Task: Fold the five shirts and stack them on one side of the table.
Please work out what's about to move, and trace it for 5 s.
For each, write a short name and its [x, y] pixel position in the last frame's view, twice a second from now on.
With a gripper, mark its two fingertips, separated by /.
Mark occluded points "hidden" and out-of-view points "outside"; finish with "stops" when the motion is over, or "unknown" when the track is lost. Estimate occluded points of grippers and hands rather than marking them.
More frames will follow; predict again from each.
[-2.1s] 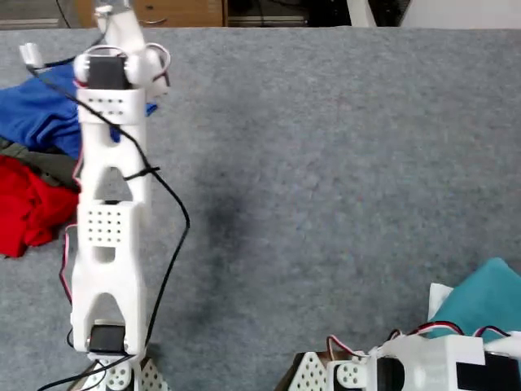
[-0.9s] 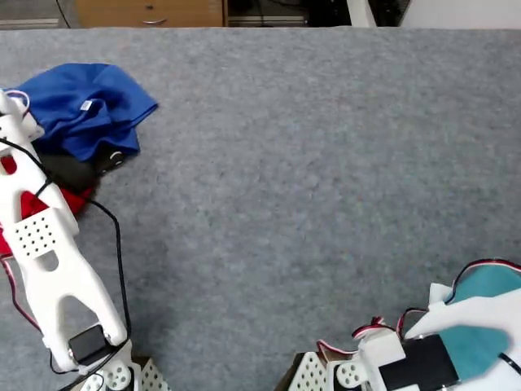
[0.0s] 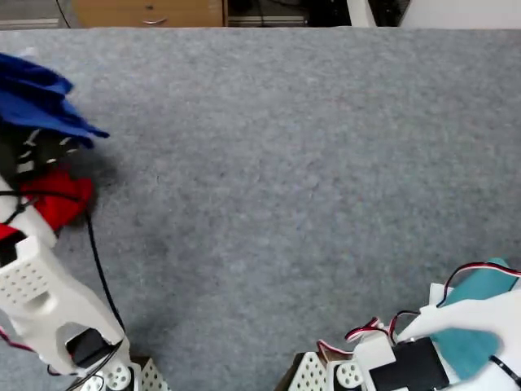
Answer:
blue shirt: [34, 99] [35, 156] [34, 157] [32, 148] [30, 139] [82, 156] [148, 179] [214, 203] [225, 208] [223, 209] [252, 205]
olive green shirt: [28, 148] [28, 213] stops
left gripper: outside outside outside outside outside outside outside [215, 186]/[207, 187] [179, 199]/[160, 206] [134, 217]/[102, 230] [141, 219]/[110, 231]
right gripper: outside outside outside outside outside outside outside [316, 181]/[345, 184] [290, 182]/[309, 183] [258, 182]/[265, 182] [319, 182]/[325, 182]

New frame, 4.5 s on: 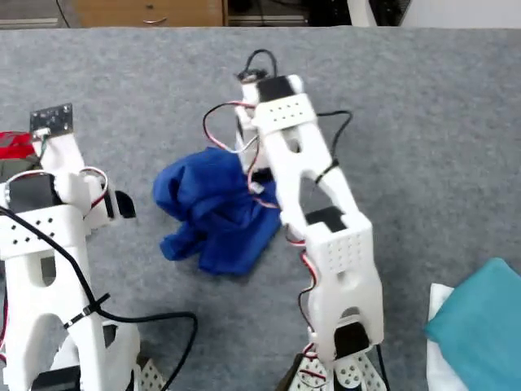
blue shirt: [223, 209] [252, 205] [281, 200] [298, 197] [297, 197] [297, 197] [297, 197] [297, 197] [299, 195] [306, 182] [314, 170]
left gripper: [134, 217]/[102, 230] [141, 219]/[110, 231] [147, 221]/[119, 232] [160, 224]/[134, 232] [180, 228]/[161, 233] [199, 229]/[183, 231] [217, 224]/[201, 227] [211, 234]/[198, 234] stops
right gripper: [258, 182]/[265, 182] [319, 182]/[325, 182] [381, 181]/[386, 183] [413, 180]/[418, 182] [401, 178]/[406, 180] [394, 177]/[399, 179] [394, 178]/[399, 180] [394, 178]/[399, 180] [395, 171]/[400, 173] [402, 136]/[407, 138] [409, 101]/[414, 104]

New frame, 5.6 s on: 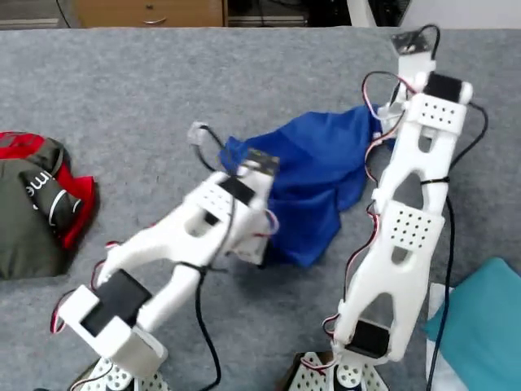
blue shirt: [305, 175] [305, 175] [299, 165] [274, 155] [274, 155] [269, 160] [264, 166] [260, 170] [260, 170] [260, 169] [258, 160]
left gripper: [275, 262]/[260, 267] [284, 257]/[278, 257] [246, 213]/[240, 214] [194, 178]/[189, 179] [169, 163]/[165, 167] [166, 164]/[162, 168] [163, 165]/[159, 170] stops
right gripper: [388, 136]/[392, 138] [392, 142]/[397, 144] [392, 142]/[397, 144] [389, 135]/[394, 138] [398, 137]/[403, 139] [330, 162]/[339, 158] [263, 187]/[276, 176] [213, 205]/[228, 189] [226, 205]/[238, 190] [224, 201]/[231, 191] [240, 173]/[245, 169]

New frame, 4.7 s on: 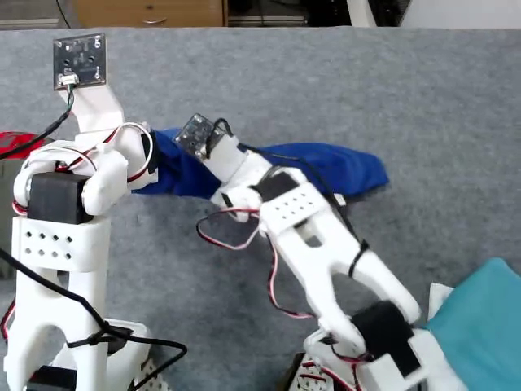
blue shirt: [260, 169] [256, 154] [257, 146] [276, 167] [281, 195] [284, 218] [279, 217] [274, 216] [273, 216] [274, 215] [301, 201]
left gripper: [160, 165]/[156, 170] [160, 162]/[157, 167] [163, 163]/[160, 168] [168, 180]/[165, 185] [156, 203]/[153, 207] [146, 218]/[140, 226] [140, 203]/[118, 227] [133, 187]/[96, 228] [108, 198]/[76, 241] [85, 215]/[62, 256] [161, 229]/[138, 261]
right gripper: [220, 195]/[225, 191] [254, 158]/[259, 154] [287, 131]/[292, 127] [317, 144]/[322, 140] [352, 172]/[357, 168] [373, 190]/[379, 186] [340, 169]/[356, 164] [308, 149]/[332, 141] [259, 162]/[276, 157] [218, 178]/[224, 177] [282, 165]/[287, 165]

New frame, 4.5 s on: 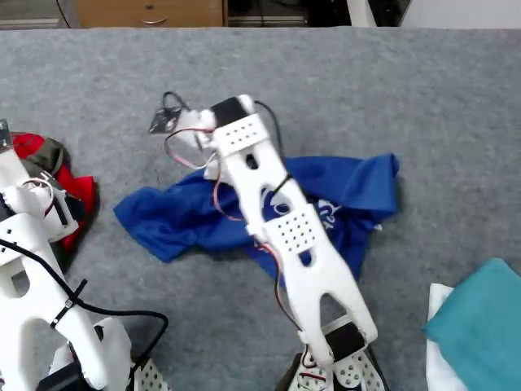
blue shirt: [274, 215] [301, 201] [329, 187] [357, 173] [356, 175] [339, 176] [317, 202] [295, 233] [273, 265] [276, 267] [282, 273]
left gripper: [85, 215]/[62, 256] [161, 229]/[138, 261] [238, 242]/[215, 266] [314, 256]/[291, 270] [304, 270]/[295, 275] [246, 238]/[241, 241] [202, 231]/[197, 235] [163, 235]/[159, 239] [125, 238]/[121, 243] [164, 226]/[160, 231] [164, 247]/[160, 252]
right gripper: [218, 178]/[224, 177] [282, 165]/[287, 165] [345, 152]/[350, 152] [409, 138]/[414, 140] [409, 138]/[414, 140] [405, 148]/[410, 150] [396, 190]/[401, 192] [385, 239]/[390, 241] [374, 288]/[379, 290] [370, 290]/[376, 291] [374, 244]/[394, 243]

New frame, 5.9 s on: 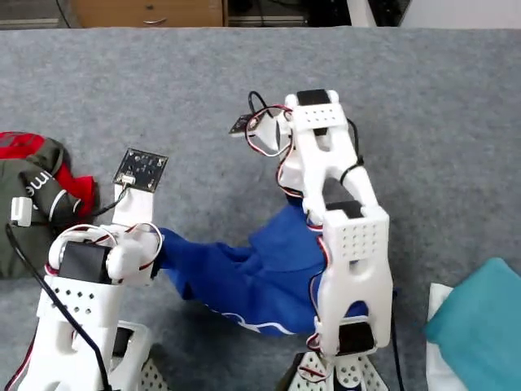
blue shirt: [282, 275] [282, 275] [282, 275] [282, 275] [282, 275] [283, 273] [286, 254] [295, 228] [306, 223] stops
left gripper: [161, 259]/[157, 264] [161, 259]/[157, 264] [161, 259]/[157, 264] [161, 259]/[157, 264] [161, 259]/[157, 264] [161, 259]/[157, 264] [177, 252]/[157, 262] [198, 226]/[152, 251] [195, 193]/[147, 221] [197, 168]/[152, 185] [198, 147]/[160, 165]
right gripper: [296, 205]/[314, 204] [297, 205]/[315, 204] [304, 204]/[323, 203] [306, 213]/[326, 208] [302, 215]/[315, 211] [302, 203]/[308, 202] [327, 167]/[333, 167] [379, 136]/[384, 137] [413, 142]/[419, 144] [418, 144]/[424, 146] [418, 144]/[424, 146]

